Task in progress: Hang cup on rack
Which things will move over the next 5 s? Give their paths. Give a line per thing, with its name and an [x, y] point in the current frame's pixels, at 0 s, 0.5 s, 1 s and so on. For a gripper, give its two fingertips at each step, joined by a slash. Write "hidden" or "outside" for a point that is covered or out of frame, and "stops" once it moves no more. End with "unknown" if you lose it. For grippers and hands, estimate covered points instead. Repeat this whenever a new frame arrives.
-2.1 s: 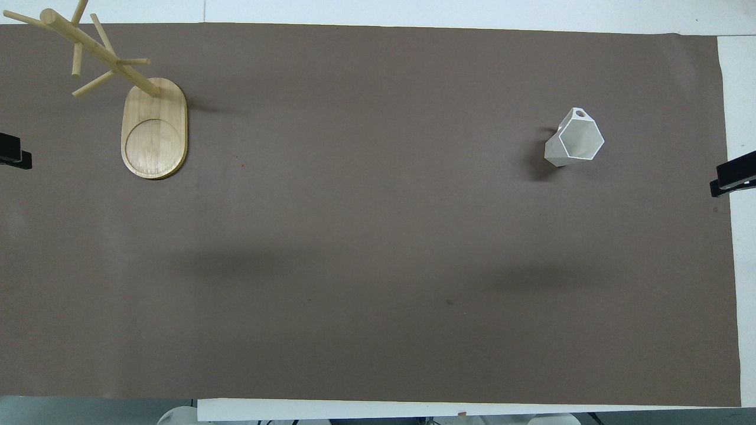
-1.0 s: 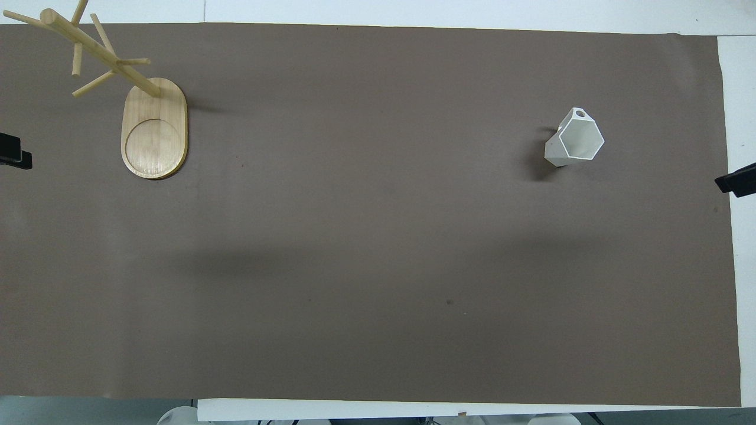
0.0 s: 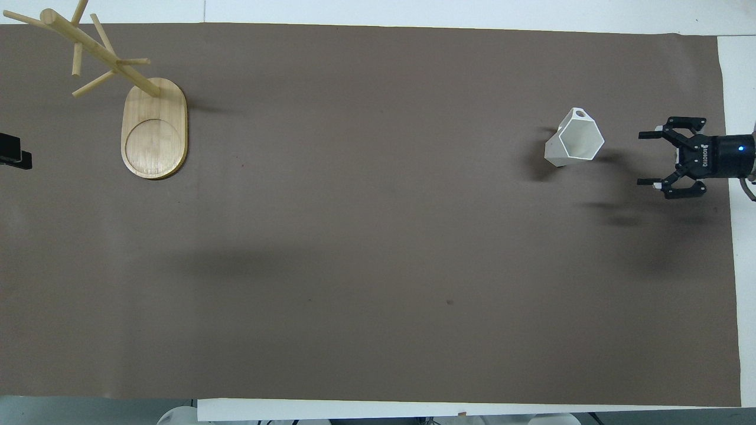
white hexagonal cup: [574, 138] [574, 138] [574, 138] [574, 138] [573, 139] [571, 141] [568, 142] [561, 146] [492, 117] [381, 127] [319, 148]
robot's left gripper: [20, 161]/outside [20, 161]/outside [20, 161]/outside [21, 161]/outside [30, 161]/outside [28, 160]/outside [28, 156]/outside [28, 156]/outside [44, 151]/outside [205, 136]/[146, 151] [318, 126]/[266, 144]
robot's right gripper: [638, 136]/[637, 178] [603, 130]/[602, 172] [594, 125]/[591, 167] [575, 127]/[572, 168] [570, 130]/[566, 170] [565, 131]/[562, 172] [555, 126]/[551, 167] [541, 139]/[539, 171] [473, 108]/[475, 147] [361, 115]/[357, 152] [308, 140]/[301, 177]

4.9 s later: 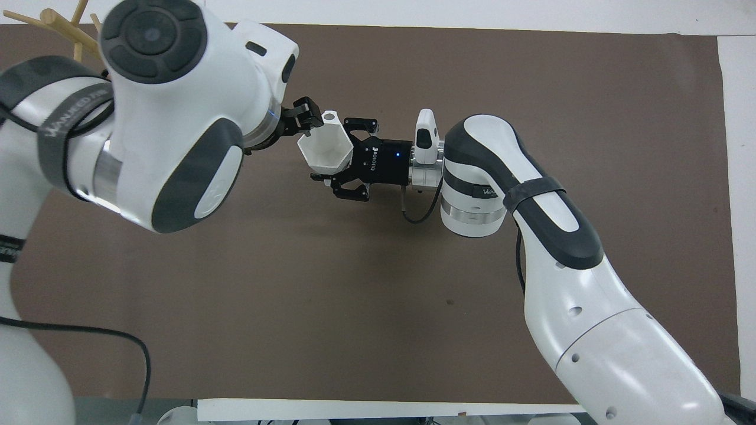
white hexagonal cup: [325, 145] [304, 155] [307, 153] [308, 153] [312, 151] [300, 133] [273, 103] [227, 82] [187, 83] [164, 81] [153, 82]
robot's left gripper: [303, 128]/[249, 146] [318, 131]/[268, 153] [306, 142]/[256, 166] [304, 160]/[275, 177] [290, 166]/[287, 167] [289, 160]/[287, 162] [256, 118]/[254, 120] [217, 112]/[216, 114] [172, 108]/[171, 110] [160, 104]/[160, 106] [143, 105]/[143, 107]
robot's right gripper: [317, 137]/[311, 174] [298, 146]/[290, 183] [301, 144]/[292, 181] [301, 144]/[293, 181] [303, 142]/[295, 179] [310, 135]/[299, 180] [389, 104]/[380, 154] [527, 118]/[527, 168] [613, 138]/[605, 186] [722, 154]/[688, 196] outside/[706, 197]

